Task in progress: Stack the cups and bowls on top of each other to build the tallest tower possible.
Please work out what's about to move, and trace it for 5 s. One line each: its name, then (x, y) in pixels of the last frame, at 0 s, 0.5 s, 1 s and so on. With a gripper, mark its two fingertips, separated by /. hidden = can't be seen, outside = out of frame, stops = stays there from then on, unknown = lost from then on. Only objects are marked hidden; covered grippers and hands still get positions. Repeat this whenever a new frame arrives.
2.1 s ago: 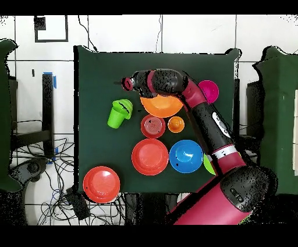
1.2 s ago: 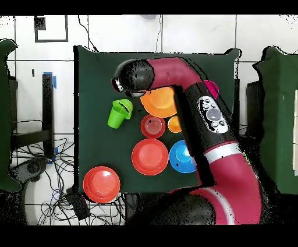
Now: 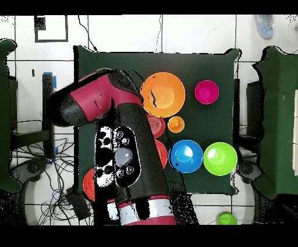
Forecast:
green cup: hidden (117, 117) hidden hidden (116, 107) hidden (90, 117) hidden hidden hidden (72, 75)
small green bowl: hidden hidden hidden (122, 108) (122, 104) (122, 97) hidden (128, 95) stops
gripper: (108, 87)/(118, 84) (128, 93)/(137, 90) (137, 109)/(145, 107) (133, 119)/(141, 117) (127, 118)/(136, 117) (123, 118)/(132, 117) (112, 116)/(121, 114) (104, 116)/(113, 114) (97, 112)/(105, 110) (96, 113)/(104, 111) (99, 114)/(107, 112)

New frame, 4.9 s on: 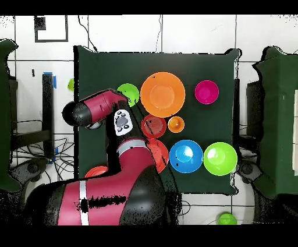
green cup: (73, 84) (70, 38) hidden hidden hidden (136, 19) (133, 29) (124, 45) (111, 51) (104, 52) (103, 52)
small green bowl: (128, 95) (128, 95) hidden (128, 95) (127, 95) (127, 95) (126, 95) (124, 93) (124, 93) (121, 101) (121, 102)
gripper: (99, 114)/(107, 112) (101, 111)/(109, 109) (108, 95)/(117, 94) (118, 84)/(127, 84) (125, 77)/(134, 78) (125, 84)/(134, 85) (124, 90)/(132, 90) (121, 90)/(129, 90) (120, 89)/(129, 89) (119, 86)/(128, 86) (121, 84)/(130, 84)

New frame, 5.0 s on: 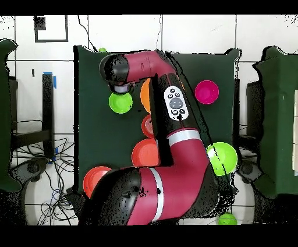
gripper: (121, 84)/(130, 84) (114, 84)/(124, 84) (98, 102)/(108, 101) (93, 108)/(101, 106) (100, 113)/(108, 111) (106, 107)/(114, 105) (108, 89)/(117, 88) (113, 91)/(121, 90) (118, 94)/(125, 93) (108, 81)/(117, 80) (102, 69)/(112, 69)

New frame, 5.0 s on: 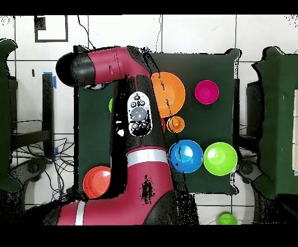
small green bowl: (121, 105) (121, 105) (121, 105) (121, 106) (121, 107) (121, 107) (121, 107) (121, 107) (121, 107) (127, 107) (133, 108)
gripper: (104, 70)/(114, 70) (111, 83)/(121, 82) (114, 91)/(123, 91) (115, 97)/(124, 97) (118, 104)/(127, 104) (116, 109)/(125, 109) (106, 103)/(116, 104) (95, 102)/(105, 102) (96, 103)/(104, 102) (109, 106)/(117, 105) (114, 97)/(122, 96)

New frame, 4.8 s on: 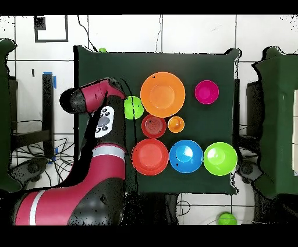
gripper: (112, 103)/(120, 102) (114, 94)/(122, 93) (111, 85)/(120, 84) (115, 77)/(125, 77) (125, 79)/(134, 79) (130, 85)/(140, 86) (130, 90)/(139, 91) (130, 94)/(139, 95) (132, 99)/(140, 99) (127, 101)/(135, 101) (124, 102)/(132, 102)

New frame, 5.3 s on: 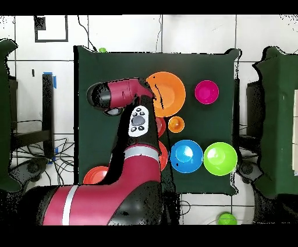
large orange bowl: (163, 94) (163, 94) (163, 94) (163, 94) (163, 94) (163, 94) (163, 94) (163, 94) (163, 94) (167, 91) (170, 89)
gripper: (123, 102)/(131, 102) (123, 102)/(131, 102) (123, 103)/(131, 103) (123, 104)/(132, 104) (124, 105)/(132, 105) (124, 105)/(132, 105) (123, 105)/(131, 105) (122, 105)/(130, 105) (123, 106)/(131, 106) (130, 106)/(130, 106) (133, 106)/(133, 106)

